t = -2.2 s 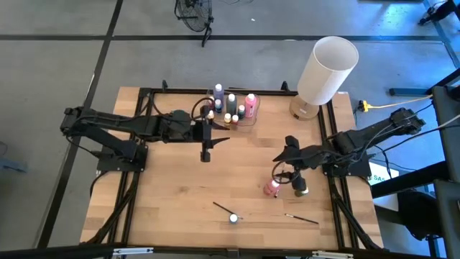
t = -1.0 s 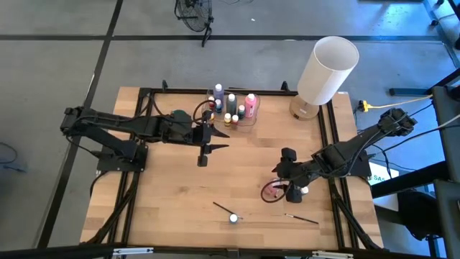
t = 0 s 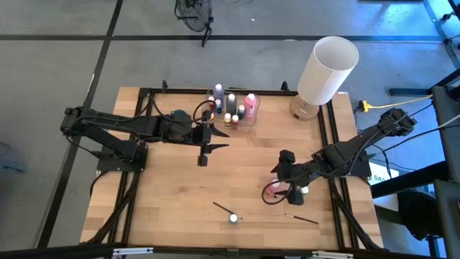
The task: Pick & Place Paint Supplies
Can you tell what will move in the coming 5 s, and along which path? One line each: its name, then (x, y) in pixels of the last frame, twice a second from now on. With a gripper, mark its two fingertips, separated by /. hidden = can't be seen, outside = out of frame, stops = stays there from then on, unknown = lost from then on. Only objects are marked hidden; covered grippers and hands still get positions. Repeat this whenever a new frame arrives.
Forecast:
pink paint bottle: (272, 188) (272, 188) (272, 188) (272, 188) (272, 187) (273, 186) (271, 177) (260, 142) (253, 113) (249, 109) hidden
robot's left gripper: (229, 137)/(229, 144) (229, 137)/(229, 144) (229, 137)/(229, 144) (229, 137)/(229, 144) (229, 138)/(228, 145) (229, 138)/(228, 145) (229, 138)/(228, 145) (225, 145)/(225, 152) (215, 147)/(215, 154) (210, 139)/(211, 146) (209, 139)/(211, 146)
robot's right gripper: (274, 194)/(272, 173) (271, 200)/(267, 180) (274, 196)/(271, 177) (273, 189)/(273, 170) (271, 192)/(272, 174) (270, 190)/(272, 176) (270, 181)/(272, 171) (260, 145)/(264, 134) (250, 113)/(255, 105) (247, 114)/(251, 106) (246, 114)/(250, 107)

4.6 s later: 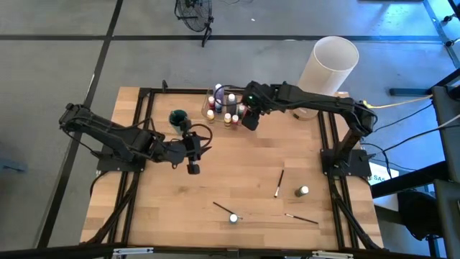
robot's right gripper: (247, 113)/(251, 105) (246, 114)/(250, 107) (246, 116)/(251, 109) (246, 117)/(251, 110) (244, 121)/(249, 113) (244, 122)/(250, 114) (246, 122)/(252, 113) (249, 122)/(255, 114) (261, 128)/(266, 119) (281, 159)/(281, 147) (285, 167)/(279, 155)

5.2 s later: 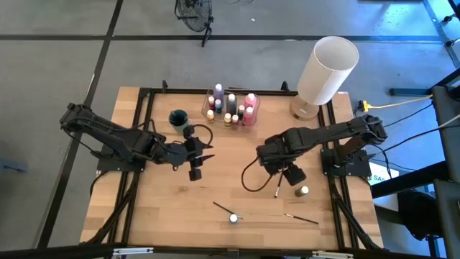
robot's left gripper: (213, 148)/(215, 155) (222, 156)/(224, 163) (231, 159)/(232, 165) (232, 161)/(233, 168) (232, 161)/(234, 168) (232, 162)/(234, 169) (232, 162)/(234, 169) (233, 164)/(234, 170) stops
robot's right gripper: (284, 172)/(277, 161) (285, 179)/(277, 169) (282, 188)/(274, 178) (278, 197)/(269, 188) (279, 201)/(269, 192) (280, 201)/(271, 192) (280, 202)/(272, 194) (281, 203)/(272, 194) (282, 203)/(274, 194) (281, 202)/(275, 195) (280, 202)/(276, 197)

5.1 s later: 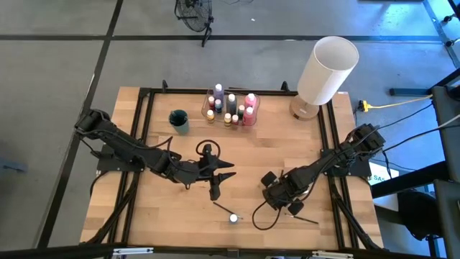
black-handled paintbrush: (279, 184) (279, 184) (281, 185) (281, 183) (280, 182) (272, 199) (259, 206) (249, 201) (244, 195) stops
robot's left gripper: (234, 165)/(236, 172) (234, 165)/(236, 172) (234, 165)/(236, 172) (234, 165)/(236, 172) (234, 165)/(236, 172) (235, 165)/(235, 172) (239, 174)/(238, 181) (235, 187)/(234, 194) (235, 188)/(234, 196) (241, 190)/(239, 198) (243, 188)/(241, 196)
robot's right gripper: (280, 201)/(276, 197) (279, 201)/(277, 199) (277, 200)/(277, 200) (276, 199)/(276, 199) (275, 197)/(275, 197) (266, 214)/(266, 214) (257, 232)/(257, 232) (243, 213)/(243, 213) (241, 211)/(241, 211) stops

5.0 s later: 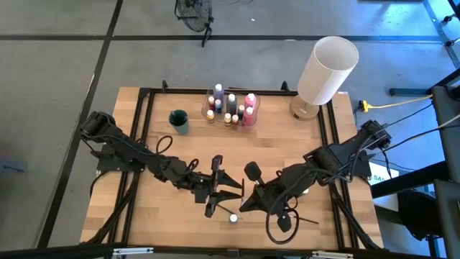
black-handled paintbrush: (243, 194) (239, 191) (238, 189) (238, 190) (233, 169) (192, 124) (176, 109) (173, 112) (173, 111) (177, 114) hidden
robot's left gripper: (243, 188)/(241, 196) (243, 188)/(241, 196) (244, 185)/(243, 192) (243, 188)/(243, 189) (241, 174)/(241, 175) (188, 111)/(189, 112) (179, 109)/(180, 109) (176, 110)/(177, 111) (176, 107)/(176, 107) (177, 107)/(180, 109) (181, 105)/(184, 108)
robot's right gripper: (239, 210)/(239, 210) (234, 202)/(234, 202) (234, 201)/(234, 201) (234, 202)/(234, 202) (246, 214)/(240, 203) (264, 219)/(256, 208) (251, 197)/(245, 187) (247, 188)/(241, 179) (244, 183)/(238, 175) stops

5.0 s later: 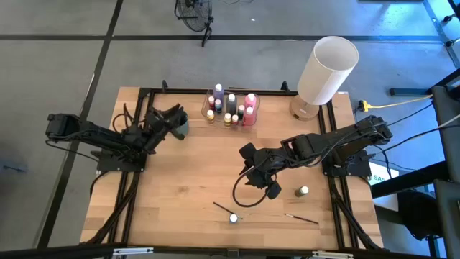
olive green paint bottle: (301, 191) (301, 191) (301, 191) (301, 191) hidden hidden hidden hidden hidden hidden (274, 178)
robot's left gripper: (181, 105)/(184, 108) (185, 109)/(189, 116) (193, 121)/(196, 135) (195, 124)/(197, 138) (197, 126)/(198, 140) (198, 128)/(198, 141) (198, 133)/(197, 147) (198, 133)/(197, 147) (198, 133)/(197, 147) (199, 134)/(198, 147) (202, 138)/(201, 151)
robot's right gripper: (246, 184)/(240, 175) (244, 184)/(239, 175) (257, 187)/(252, 178) (294, 185)/(293, 175) (297, 191)/(298, 181) (307, 198)/(308, 189) (307, 197)/(308, 188) (305, 195)/(306, 186) (303, 196)/(303, 188) (303, 192)/(304, 186) (283, 180)/(284, 174)

